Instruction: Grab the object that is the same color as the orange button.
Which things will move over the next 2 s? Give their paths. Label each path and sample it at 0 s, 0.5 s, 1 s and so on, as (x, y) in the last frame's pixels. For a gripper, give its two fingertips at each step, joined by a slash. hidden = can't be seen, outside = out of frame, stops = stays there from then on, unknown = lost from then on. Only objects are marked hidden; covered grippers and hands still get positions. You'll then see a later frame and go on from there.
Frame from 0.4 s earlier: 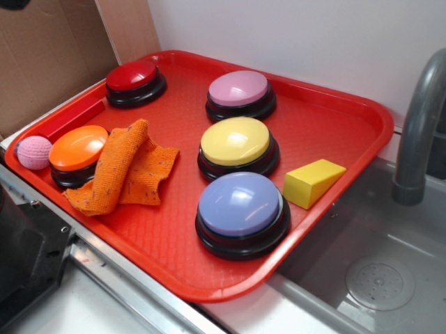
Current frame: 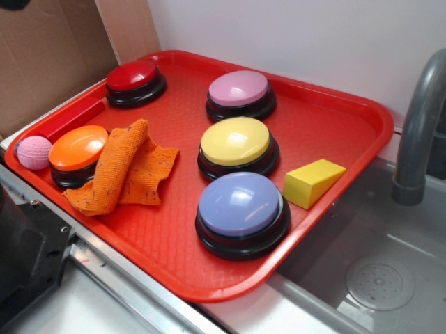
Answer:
robot's right gripper: outside/(15, 3) (41, 77)/(88, 86) (70, 147)/(128, 153) (82, 171)/(140, 176) (87, 181)/(138, 182)

